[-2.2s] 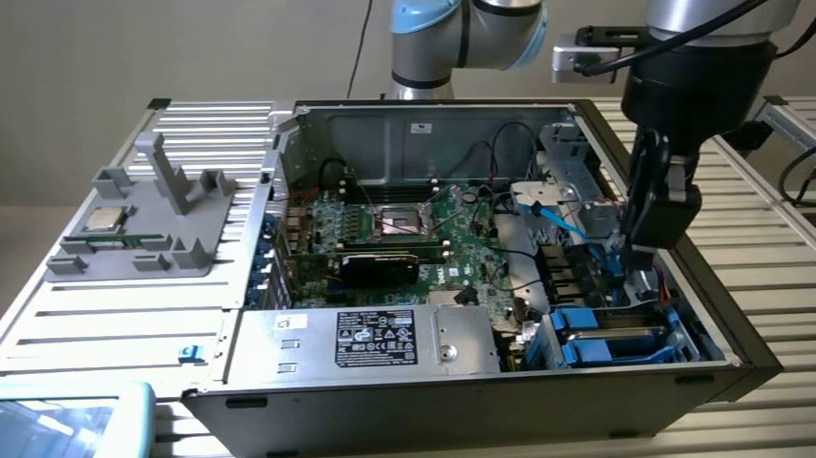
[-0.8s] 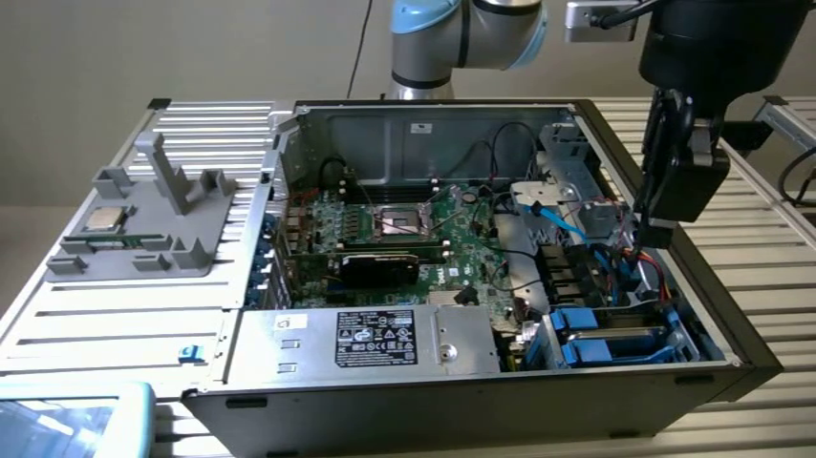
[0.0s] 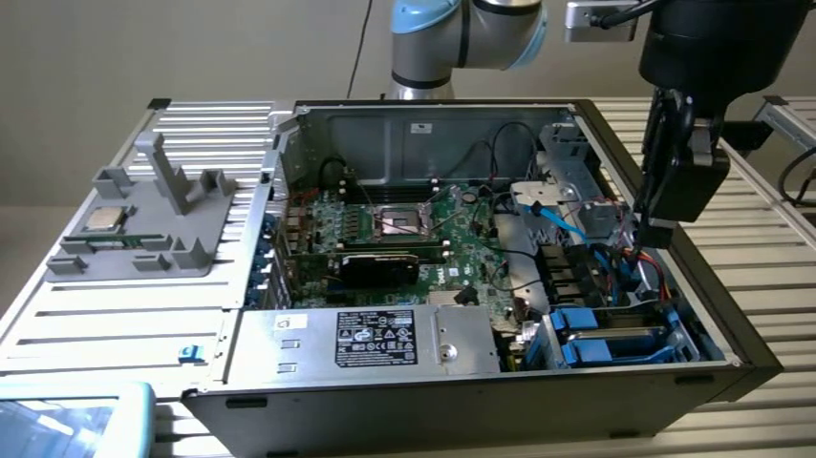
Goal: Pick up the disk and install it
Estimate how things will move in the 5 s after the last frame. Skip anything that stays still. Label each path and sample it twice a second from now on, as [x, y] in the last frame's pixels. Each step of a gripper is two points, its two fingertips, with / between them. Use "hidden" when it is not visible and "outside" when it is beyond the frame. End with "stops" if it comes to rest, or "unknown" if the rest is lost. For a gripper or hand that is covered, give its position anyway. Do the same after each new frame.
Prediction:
gripper: [647, 212]/[651, 241] [648, 212]/[652, 242] [653, 221]/[657, 253] [660, 233]/[665, 267] [659, 233]/[666, 268] [663, 242]/[671, 279] [666, 256]/[675, 295] [663, 262]/[672, 302] [658, 263]/[672, 303] [654, 266]/[669, 304] [650, 273]/[663, 303]

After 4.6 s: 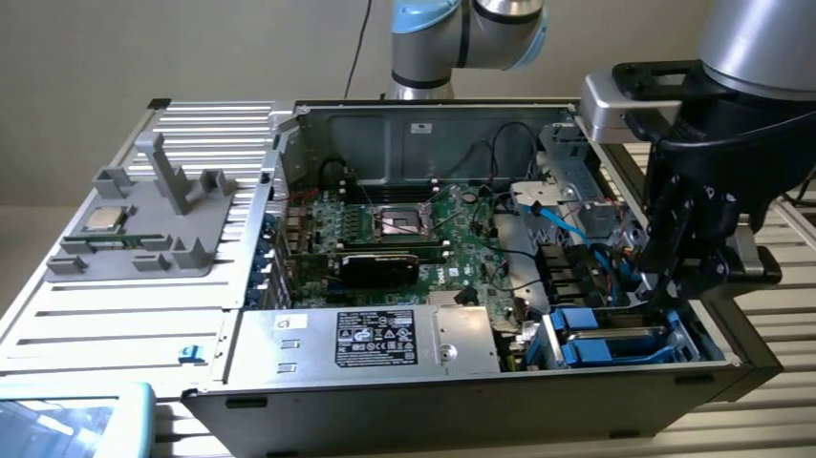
gripper: [653, 267]/[668, 304] [649, 274]/[663, 304] [644, 277]/[659, 308] [640, 279]/[655, 309] [636, 281]/[652, 311] [639, 281]/[655, 311] [640, 284]/[656, 314] [642, 288]/[659, 319] stops

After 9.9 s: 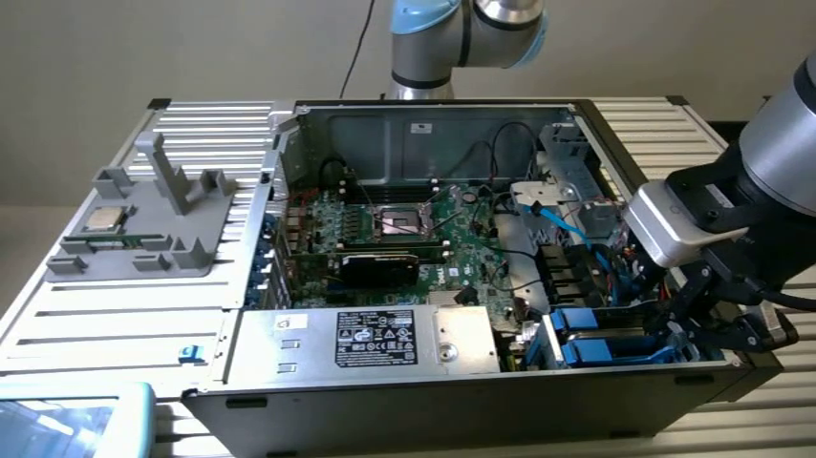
gripper: [638, 293]/[659, 324] [636, 294]/[655, 323] [642, 304]/[648, 314] [642, 305]/[646, 312] [647, 298]/[651, 305] [648, 291]/[652, 298] [649, 292]/[653, 299] [648, 286]/[653, 292] [646, 283]/[651, 289] [641, 282]/[647, 288] [636, 283]/[641, 289]

